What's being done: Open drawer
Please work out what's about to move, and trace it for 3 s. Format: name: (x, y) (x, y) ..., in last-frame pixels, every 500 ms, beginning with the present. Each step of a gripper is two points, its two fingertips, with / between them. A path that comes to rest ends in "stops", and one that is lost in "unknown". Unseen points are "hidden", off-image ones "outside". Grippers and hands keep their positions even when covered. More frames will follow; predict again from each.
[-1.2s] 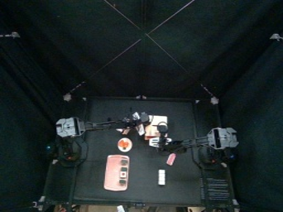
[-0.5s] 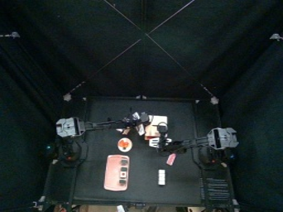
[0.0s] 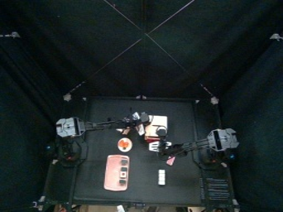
wooden drawer with red front: (155, 135) (155, 141) stops
robot's right gripper: (151, 145)/(156, 144) (151, 151)/(156, 150) (151, 154)/(156, 153) (151, 154)/(156, 153) (150, 155)/(157, 153) (149, 159)/(157, 156) (149, 160)/(157, 157)

